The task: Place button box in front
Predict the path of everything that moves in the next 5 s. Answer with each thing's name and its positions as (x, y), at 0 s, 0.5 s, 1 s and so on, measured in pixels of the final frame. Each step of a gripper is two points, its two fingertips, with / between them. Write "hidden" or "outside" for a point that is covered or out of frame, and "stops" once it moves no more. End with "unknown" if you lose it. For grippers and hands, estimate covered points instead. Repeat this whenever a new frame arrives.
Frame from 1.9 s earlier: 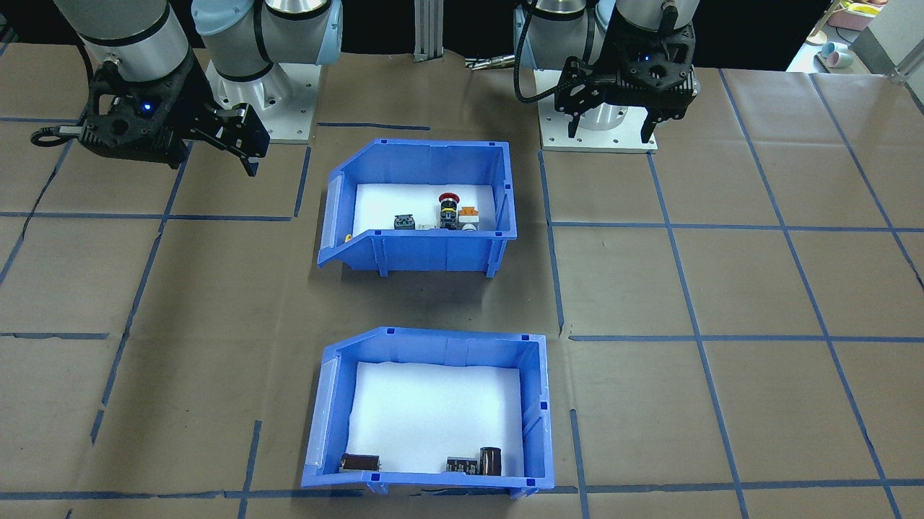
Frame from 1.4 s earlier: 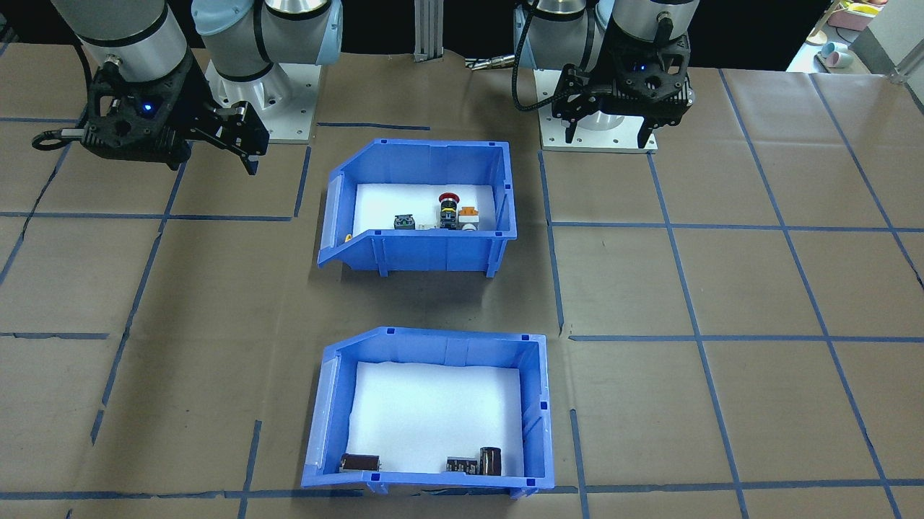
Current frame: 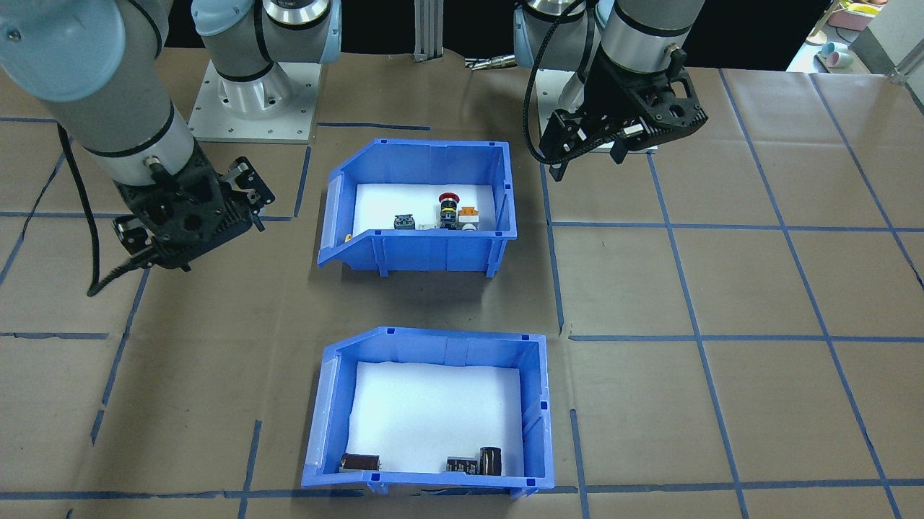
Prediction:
blue bin with push buttons: (422, 211) (422, 211) (422, 211) (422, 211) (422, 211) (422, 211) (422, 211) (428, 214) (435, 218) (463, 267) (486, 325)
blue bin with black capacitors: (430, 412) (430, 412) (430, 412) (430, 412) (430, 412) (430, 412) (430, 412) (385, 421) (340, 429) (242, 406) (148, 375)
left gripper: (185, 268)/(261, 228) (311, 334)/(330, 325) (369, 355)/(380, 349) (420, 371)/(429, 366) (462, 384)/(469, 378) (460, 379)/(466, 374) (458, 373)/(464, 369) (413, 379)/(419, 374) (367, 384)/(373, 380) (252, 353)/(259, 350) (139, 316)/(147, 313)
right gripper: (557, 180)/(619, 161) (487, 166)/(502, 159) (470, 150)/(479, 145) (459, 134)/(466, 130) (448, 123)/(454, 120) (443, 133)/(449, 130) (438, 143)/(443, 140) (437, 157)/(443, 154) (437, 171)/(443, 169) (466, 218)/(473, 215) (493, 270)/(500, 267)

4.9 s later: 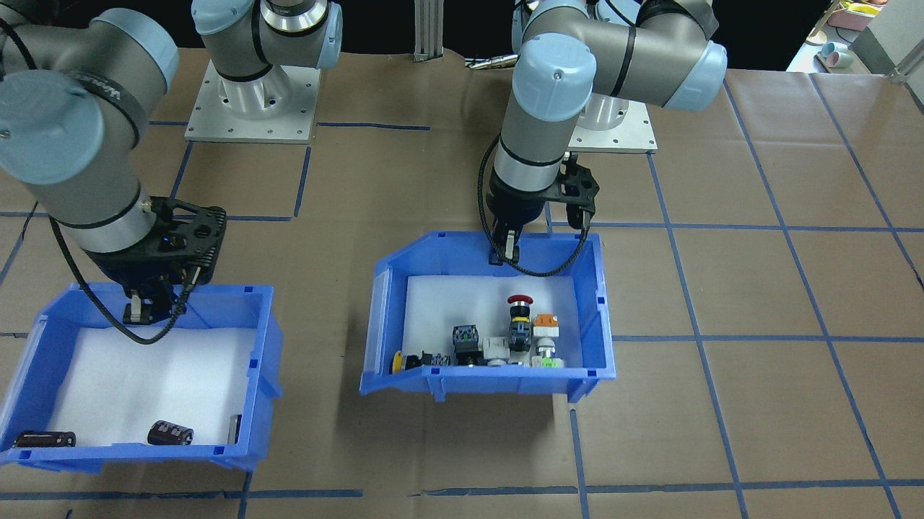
blue bin with push buttons: (491, 319) (461, 357) (432, 396) (411, 424) (416, 425) stops
blue bin with black capacitors: (149, 379) (143, 352) (138, 324) (135, 302) (139, 293) (142, 284) (173, 263) (210, 238) (269, 227) (332, 218) (350, 222)
left gripper: (140, 320)/(149, 317) (131, 293)/(139, 290) (121, 265)/(130, 263) (115, 243)/(124, 241) (121, 235)/(129, 233) (126, 226)/(135, 225) (163, 206)/(172, 205) (207, 183)/(216, 181) (276, 174)/(283, 173) (348, 167)/(354, 166) (364, 174)/(370, 173)
right gripper: (497, 264)/(504, 261) (471, 305)/(479, 302) (446, 346)/(453, 342) (429, 377)/(436, 373) (436, 381)/(443, 377) (442, 386)/(449, 381) (472, 325)/(506, 310) (507, 249)/(576, 220) (530, 185)/(605, 174) (551, 123)/(630, 132) (559, 119)/(636, 129)

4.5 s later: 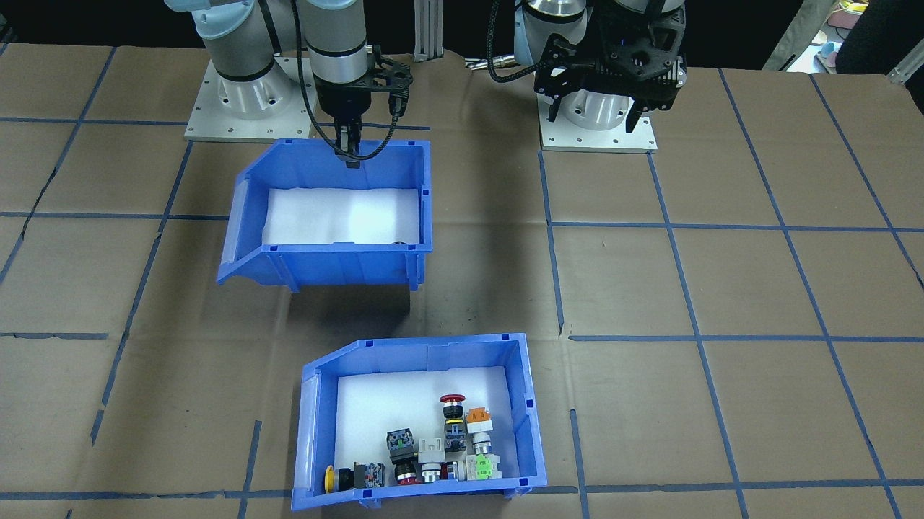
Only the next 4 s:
blue bin with black capacitors: (333, 218) (350, 222) (367, 227) (384, 232) stops
left gripper: (349, 167)/(355, 166) (364, 174)/(370, 173) (379, 182)/(385, 180) (394, 189)/(400, 187) (330, 188)/(354, 173) (266, 187)/(309, 158) (214, 184)/(272, 149) (199, 175)/(264, 158) (183, 167)/(255, 167)
right gripper: (552, 121)/(631, 131) (559, 119)/(636, 129) (566, 116)/(641, 127) (573, 114)/(647, 125) stops

